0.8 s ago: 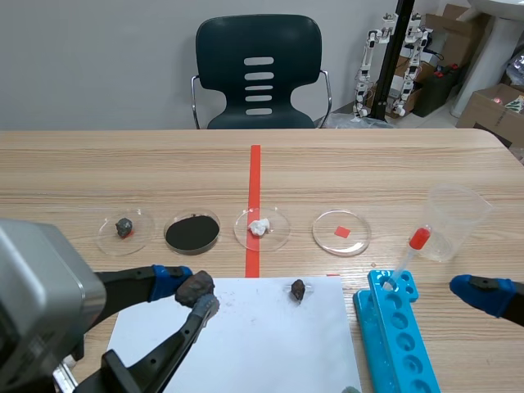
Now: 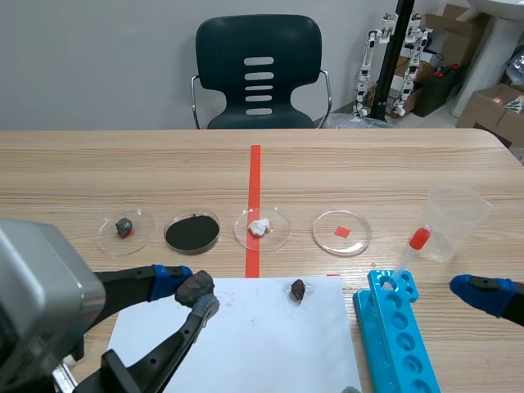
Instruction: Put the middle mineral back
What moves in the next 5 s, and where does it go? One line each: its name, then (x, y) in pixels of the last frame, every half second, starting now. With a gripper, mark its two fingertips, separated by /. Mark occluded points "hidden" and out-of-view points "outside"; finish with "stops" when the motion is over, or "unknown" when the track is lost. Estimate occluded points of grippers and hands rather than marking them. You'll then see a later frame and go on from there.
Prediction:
dark gray-brown mineral: (195, 289) (194, 292) (200, 280) (210, 260) hidden hidden hidden (225, 296) stops
robot's left gripper: (186, 281)/(199, 294) (185, 285)/(198, 299) (185, 274)/(198, 286) (196, 273)/(207, 276) (228, 295)/(238, 296) (226, 291)/(236, 291) (219, 294)/(230, 294) (194, 281)/(257, 284) (182, 267)/(247, 268) stops

